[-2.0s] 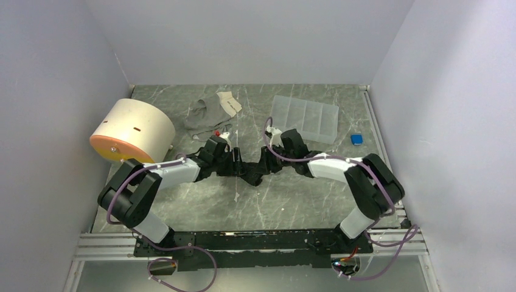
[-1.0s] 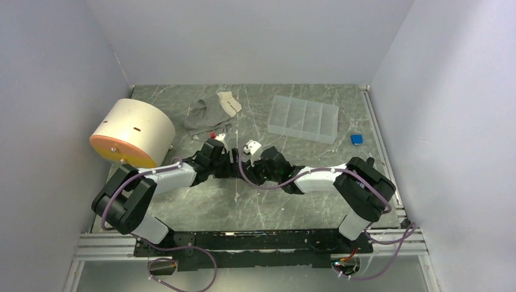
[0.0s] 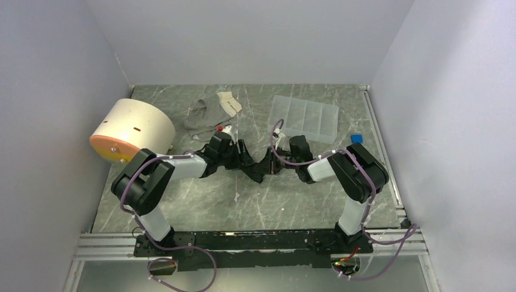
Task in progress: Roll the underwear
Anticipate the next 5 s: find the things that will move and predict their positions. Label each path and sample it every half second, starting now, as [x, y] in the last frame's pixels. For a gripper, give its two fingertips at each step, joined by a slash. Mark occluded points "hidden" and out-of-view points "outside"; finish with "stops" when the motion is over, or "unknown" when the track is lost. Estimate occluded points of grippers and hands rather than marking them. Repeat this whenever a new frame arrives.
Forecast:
robot's right gripper: [254, 169]/[255, 169] [252, 175]/[260, 167] [250, 178]/[256, 170] [255, 173]/[256, 172] [257, 172]/[258, 171] [259, 172]/[260, 171] [262, 172]/[267, 169] [252, 176]/[260, 170] [255, 174]/[256, 173] [262, 171]/[263, 170] [262, 170]/[269, 167]

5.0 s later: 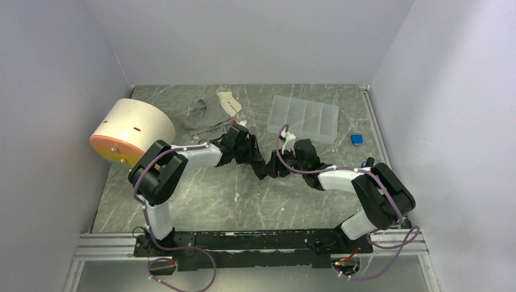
black underwear: [260, 167] [259, 167] [259, 167] [259, 161] [277, 144] [299, 133] [321, 122] [328, 119] stops
robot's left gripper: [252, 160]/[262, 158] [252, 160]/[262, 158] [252, 160]/[262, 158] [246, 158]/[263, 153] [230, 152]/[248, 146] [226, 161]/[243, 156] [216, 164]/[234, 160] [213, 167]/[231, 163] stops
robot's right gripper: [262, 170]/[269, 166] [253, 167]/[267, 159] [253, 170]/[266, 163] [259, 167]/[264, 164] [278, 148]/[284, 148] [310, 118]/[315, 120] [326, 114]/[332, 116] [330, 121]/[336, 122] [327, 123]/[333, 123] [323, 117]/[337, 119] [327, 115]/[332, 116]

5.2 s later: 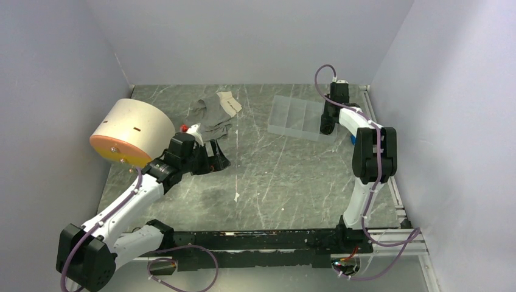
grey underwear with cream waistband: [212, 114] [212, 114] [212, 114] [212, 114] [212, 115] [212, 118] [224, 147] [234, 173] [236, 179] [238, 185] [238, 186]
robot's left gripper: [211, 167]/[229, 163] [206, 164]/[225, 160] [200, 149]/[220, 144] [212, 126]/[228, 125] [216, 118]/[227, 119] [220, 122]/[220, 122] [228, 139]/[228, 139] [240, 197]/[247, 198] [223, 182]/[238, 184] [219, 168]/[237, 170] [240, 149]/[253, 155]
robot's right gripper: [328, 116]/[331, 117] [325, 116]/[330, 117] [314, 99]/[322, 102] [294, 130]/[299, 131] [281, 144]/[284, 144] [276, 148]/[279, 148] [280, 140]/[290, 147] [263, 171]/[271, 175] [260, 189]/[268, 192] [262, 185]/[262, 185] [261, 185]/[265, 186]

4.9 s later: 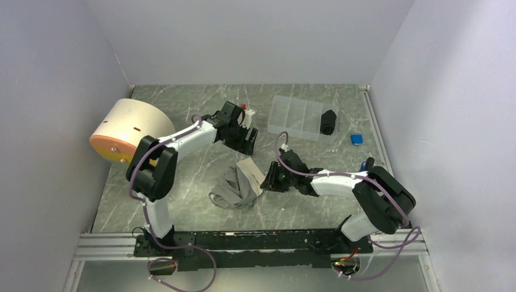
grey underwear with cream waistband: [238, 186] [238, 186] [239, 185] [258, 176] [284, 184] [262, 204] [241, 208] [241, 208] [239, 202] [229, 176] [238, 197]
robot's left gripper: [239, 148]/[253, 154] [238, 158]/[249, 165] [248, 165]/[248, 165] [269, 143]/[269, 143] [286, 154]/[286, 154] [223, 173]/[223, 173] [219, 169]/[219, 169] [219, 170]/[219, 170] [216, 165]/[216, 165] [193, 151]/[193, 151] [212, 162]/[212, 162]
robot's right gripper: [261, 186]/[265, 187] [266, 181]/[270, 182] [273, 180]/[278, 181] [287, 163]/[294, 165] [321, 145]/[329, 149] [279, 181]/[289, 183] [261, 215]/[271, 216] [263, 209]/[267, 211] [263, 192]/[263, 192] [275, 196]/[275, 195] [274, 158]/[274, 158]

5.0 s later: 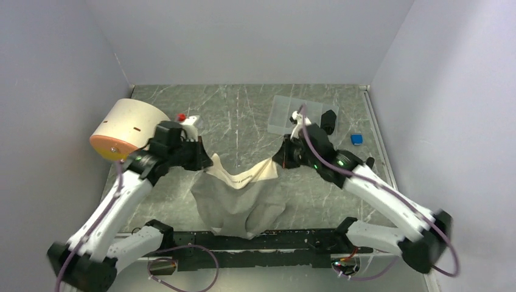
grey underwear with cream waistband: [239, 198] [246, 190] [247, 183] stops
robot's left gripper: [212, 163]/[212, 163] [218, 158]/[218, 158] [207, 151]/[220, 151] [196, 184]/[212, 181] [195, 192]/[209, 187] [196, 187]/[205, 184] [200, 182]/[204, 180] [202, 180]/[203, 180] [200, 181]/[207, 178] [204, 179]/[206, 178] [205, 180]/[205, 180]
robot's right gripper: [274, 158]/[275, 158] [284, 155]/[284, 155] [281, 148]/[289, 149] [271, 192]/[274, 192] [280, 198]/[282, 198] [263, 171]/[269, 172] [237, 168]/[244, 167] [219, 158]/[228, 157] [211, 154]/[220, 152] [213, 155]/[219, 153] [216, 154]/[217, 153]

